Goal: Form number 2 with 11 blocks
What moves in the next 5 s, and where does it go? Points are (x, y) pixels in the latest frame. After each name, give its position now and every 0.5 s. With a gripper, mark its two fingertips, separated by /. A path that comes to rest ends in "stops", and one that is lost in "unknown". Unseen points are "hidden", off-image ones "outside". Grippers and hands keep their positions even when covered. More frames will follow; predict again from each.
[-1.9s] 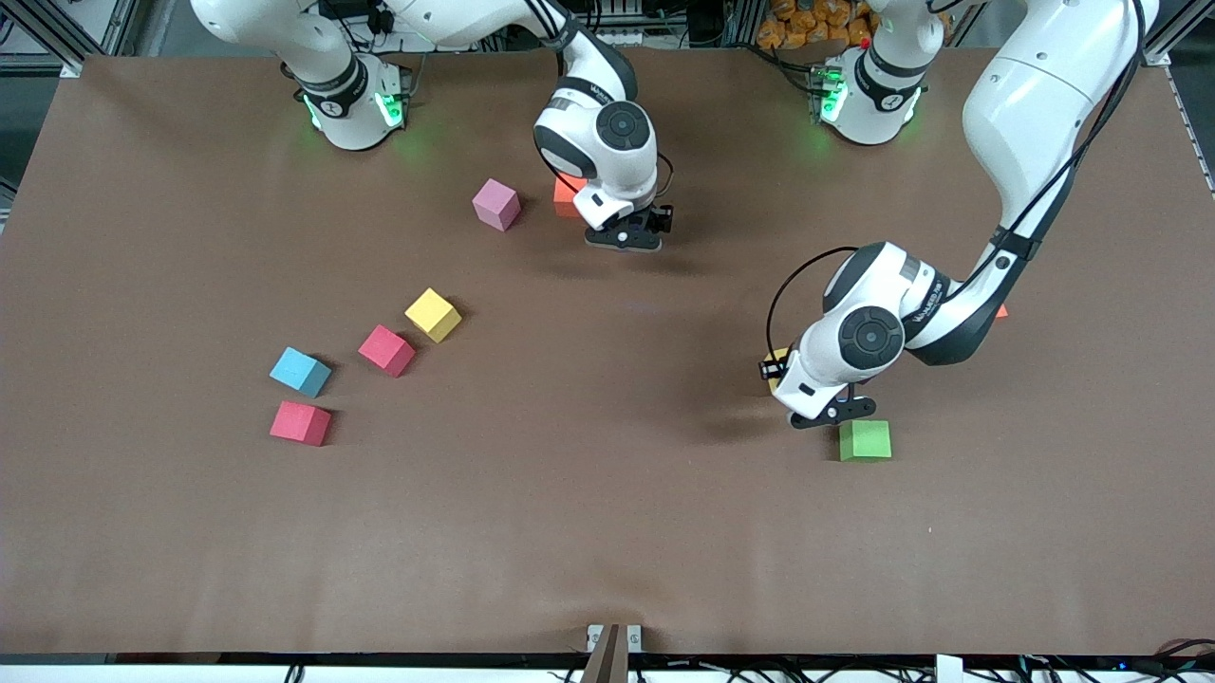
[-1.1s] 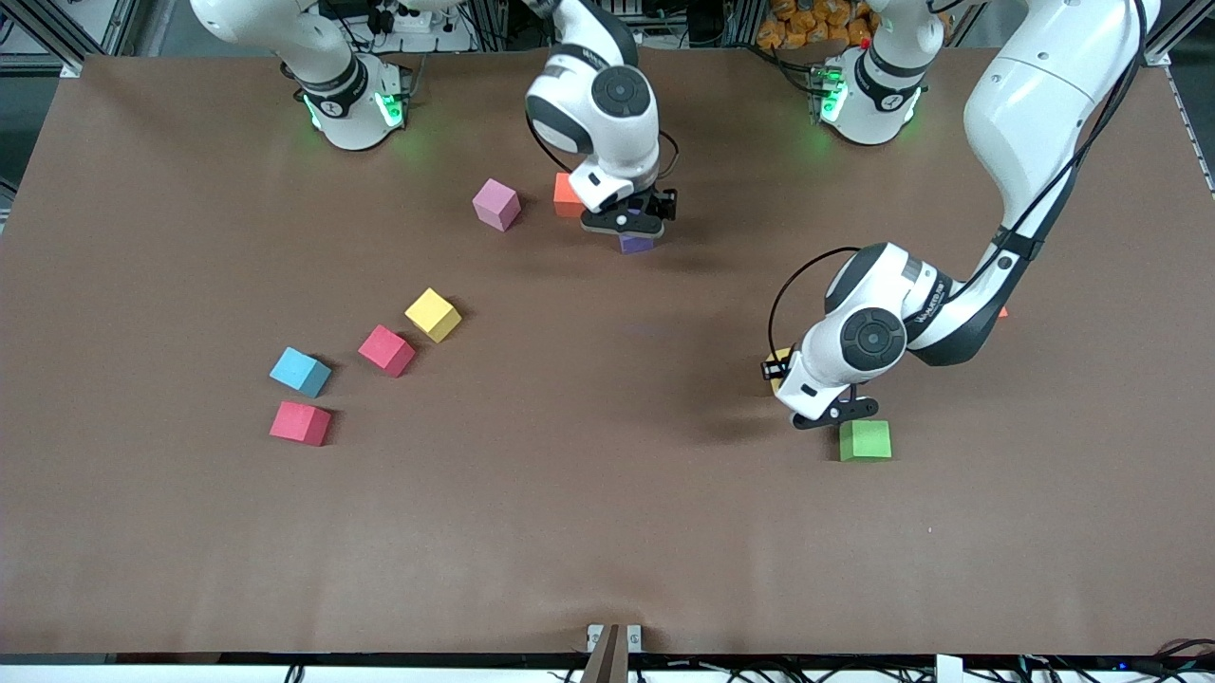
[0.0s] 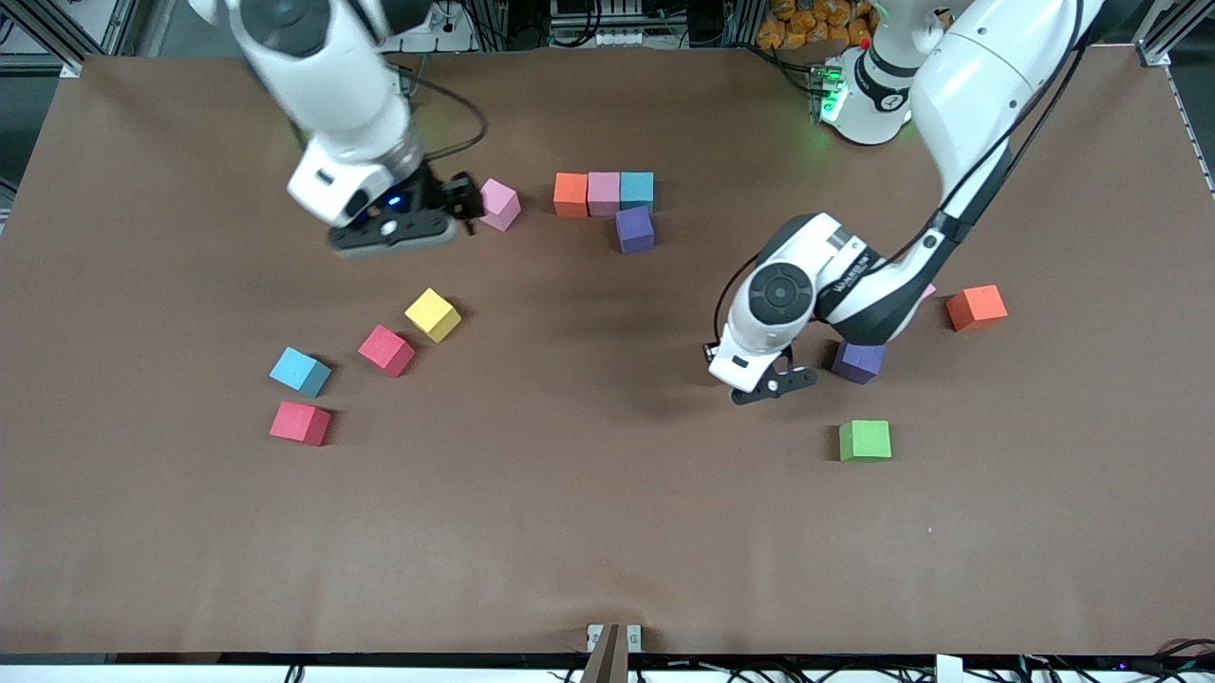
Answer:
yellow cube: hidden hidden hidden (657, 277) (651, 271) (648, 269) (644, 269) stops
robot's left gripper: (727, 359)/(756, 350) (689, 338)/(716, 329) (659, 297)/(687, 293) (644, 277)/(670, 274) (636, 265)/(662, 264) (634, 263)/(660, 262) (627, 266)/(653, 262) (626, 264)/(651, 260) (619, 260)/(652, 256) (612, 260)/(659, 254) (619, 278)/(668, 268)
robot's right gripper: (403, 240)/(469, 230) (313, 293)/(375, 273) (288, 357)/(339, 326) (271, 385)/(312, 345) (267, 396)/(303, 353) (270, 390)/(300, 348) (276, 390)/(304, 348) (285, 392)/(312, 350) (289, 389)/(313, 351) stops

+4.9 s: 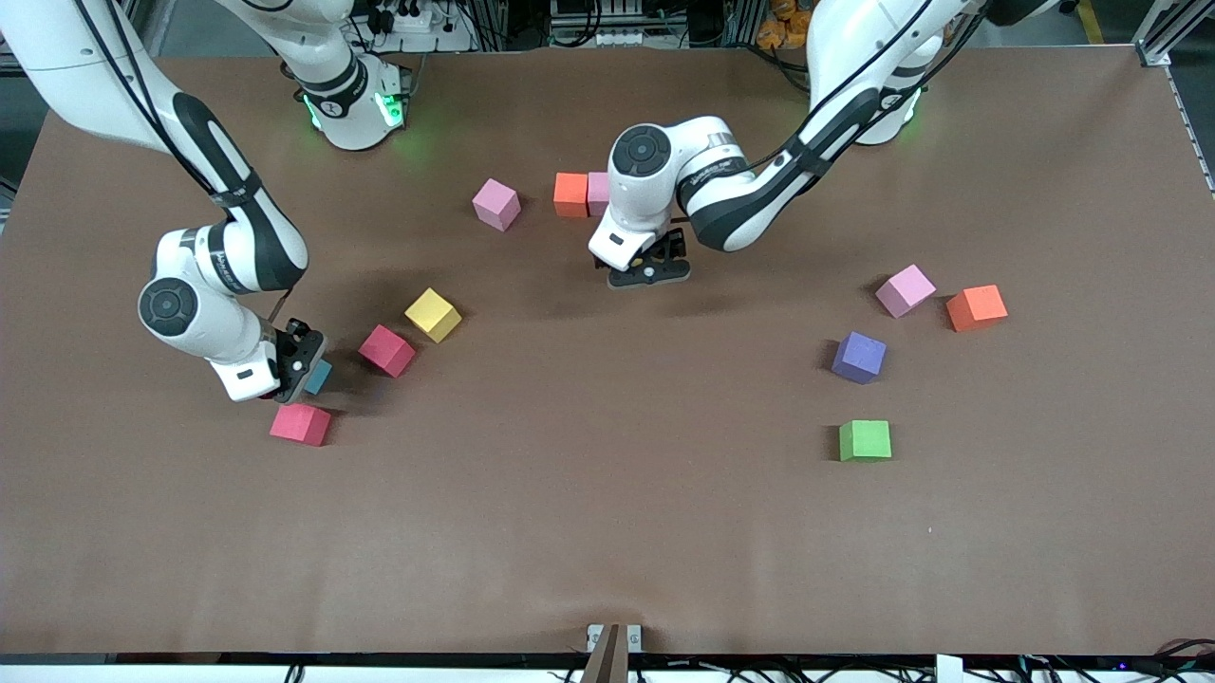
light blue cube: (306, 372) (291, 349) hidden hidden hidden (556, 262) (573, 262) (589, 262) (595, 263) stops
robot's left gripper: (614, 271)/(663, 263) (653, 309)/(704, 292) (744, 361)/(796, 340) (844, 386)/(902, 364) (944, 403)/(1008, 386) (938, 409)/(998, 398) (896, 429)/(955, 426) (871, 439)/(931, 437) (866, 445)/(923, 443) (858, 447)/(913, 444) (850, 447)/(905, 444)
robot's right gripper: (295, 383)/(309, 359) (275, 362)/(289, 337) (313, 338)/(330, 312) (406, 319)/(420, 291) (498, 290)/(506, 262) (552, 277)/(556, 251) (580, 269)/(584, 245) (588, 275)/(592, 251) (595, 273)/(599, 249) stops

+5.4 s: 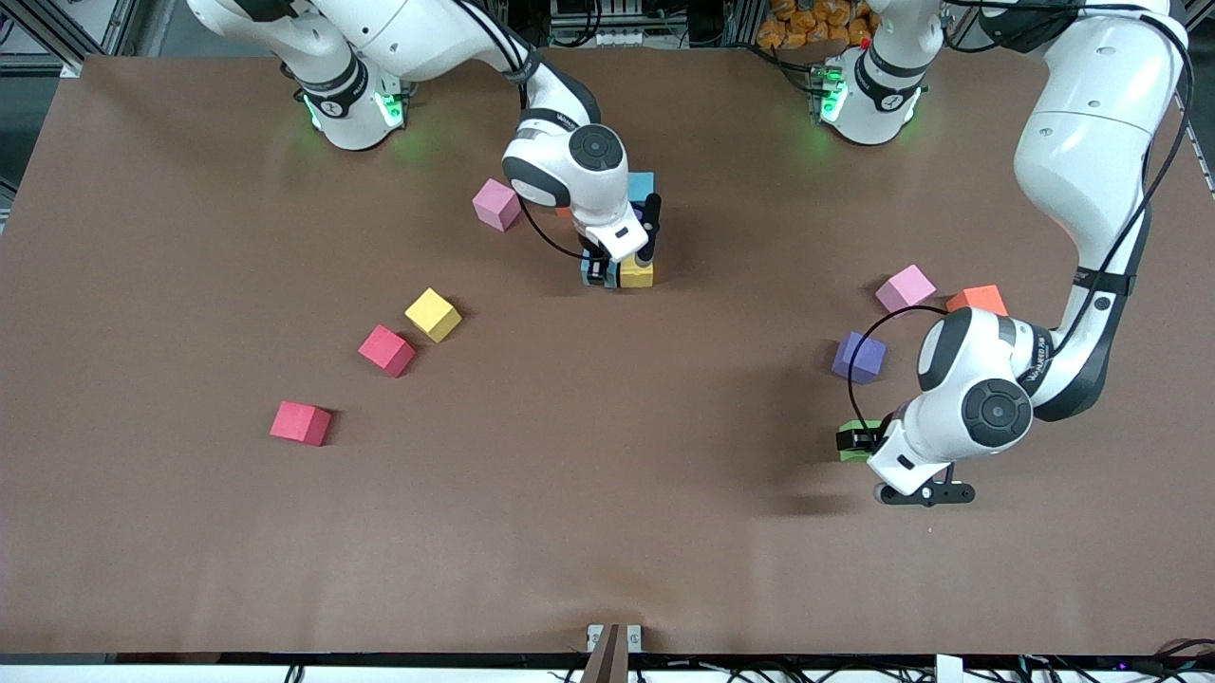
green cube: (864, 440) (864, 440) (864, 440) (864, 440) (864, 440) (864, 440) (864, 440) (864, 440) (864, 440) (852, 442) (839, 443)
robot's left gripper: (849, 446)/(903, 444) (849, 445)/(902, 443) (846, 444)/(900, 442) (844, 442)/(897, 441) (843, 442)/(895, 440) (842, 441)/(894, 440) (842, 441)/(892, 439) (842, 441)/(889, 439) (845, 441)/(885, 440) (848, 443)/(878, 442) (831, 443)/(861, 444)
robot's right gripper: (600, 280)/(604, 257) (600, 282)/(604, 256) (598, 285)/(603, 257) (600, 285)/(605, 256) (602, 285)/(607, 255) (604, 288)/(609, 257) (599, 284)/(604, 253) (599, 277)/(605, 245) (591, 270)/(598, 233) (501, 278)/(527, 233) (350, 325)/(397, 279)

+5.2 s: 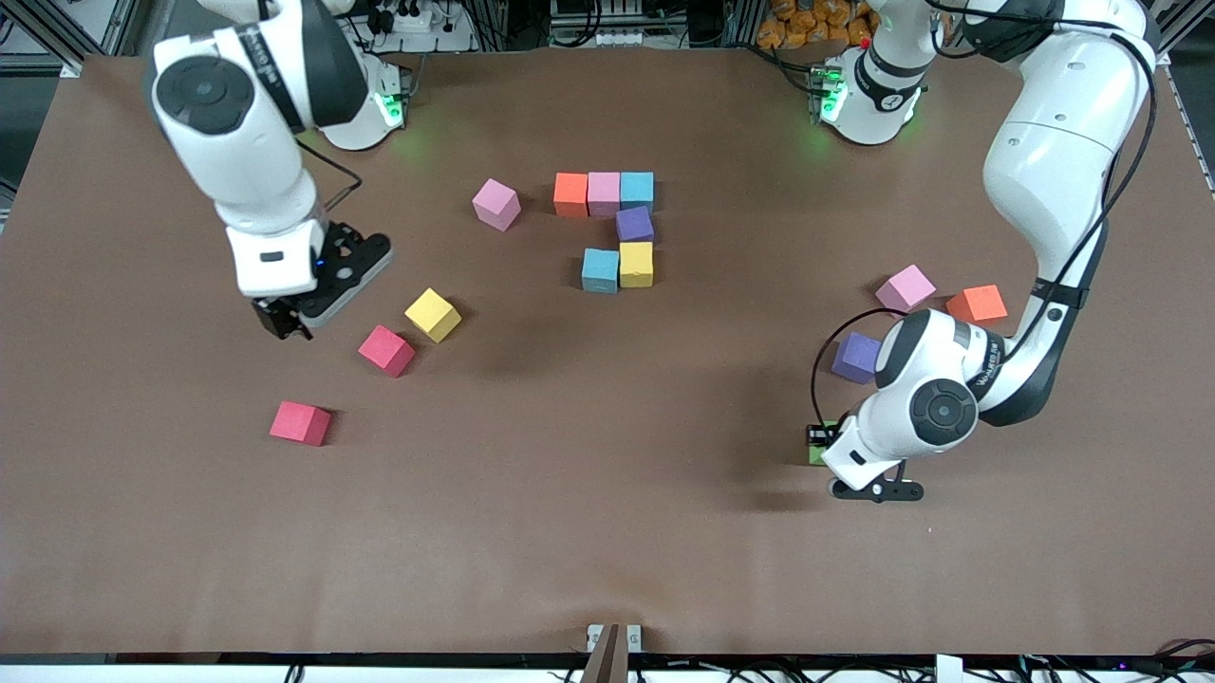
green cube: (833, 444) (771, 426) (707, 388) (646, 337) (590, 284) (563, 260) (559, 253) (559, 257) (562, 263) stops
robot's left gripper: (818, 442)/(848, 443) (756, 428)/(786, 424) (699, 395)/(725, 379) (620, 337)/(637, 312) (568, 284)/(579, 257) (556, 266)/(559, 238) (554, 258)/(556, 232) (550, 269)/(552, 243) (556, 275)/(558, 249) stops
robot's right gripper: (306, 334)/(356, 288) (259, 368)/(306, 326) (273, 385)/(311, 341) (276, 424)/(302, 376) (281, 453)/(302, 404) (288, 452)/(306, 404) (293, 448)/(310, 405) (296, 442)/(308, 412) (286, 435)/(297, 404) stops

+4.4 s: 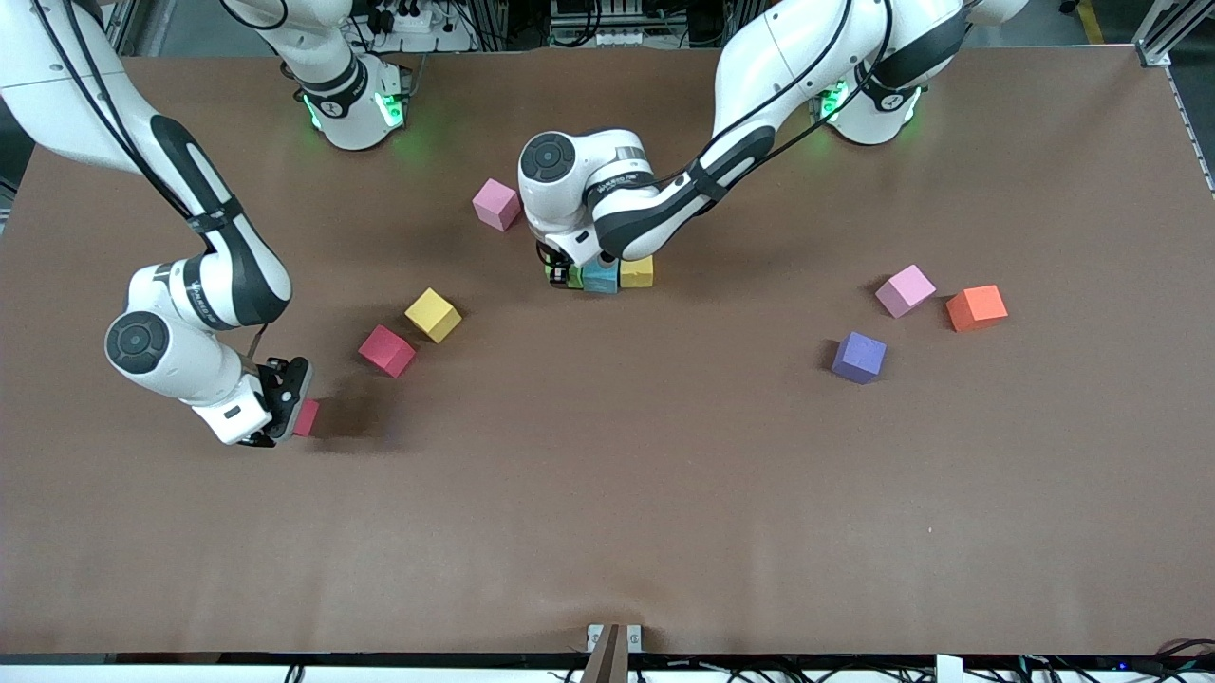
red cube: (292, 415) (295, 413) (296, 412) (296, 412) (299, 407) (318, 387) (348, 360) (422, 328) (496, 297) (533, 292) (556, 295)
robot's left gripper: (562, 278)/(563, 253) (563, 278)/(565, 253) (566, 281)/(567, 254) (565, 282)/(567, 250) (555, 283)/(560, 240) (556, 274)/(563, 230) (597, 309)/(604, 260) (674, 363)/(688, 309) (743, 374)/(775, 325) (812, 368)/(861, 331) (855, 353)/(912, 335)
robot's right gripper: (285, 432)/(296, 401) (289, 430)/(300, 399) (290, 426)/(300, 395) (290, 426)/(300, 394) (296, 423)/(307, 391) (305, 405)/(316, 373) (341, 369)/(356, 336) (410, 334)/(434, 306) (482, 304)/(512, 287) (522, 287)/(554, 280) (542, 301)/(574, 298)

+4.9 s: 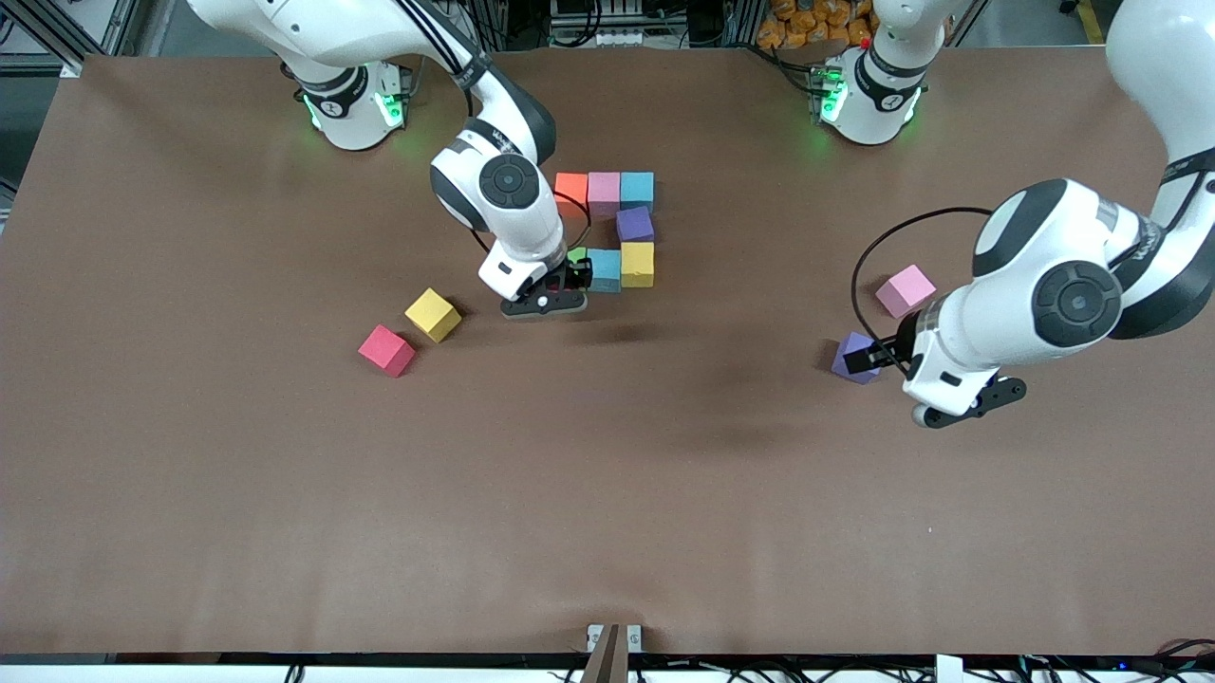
robot's left gripper: (854, 362)/(910, 341) (852, 341)/(909, 331) (848, 326)/(904, 331) (861, 327)/(915, 342) (849, 340)/(900, 356) (852, 349)/(903, 365) (849, 351)/(899, 368) stops

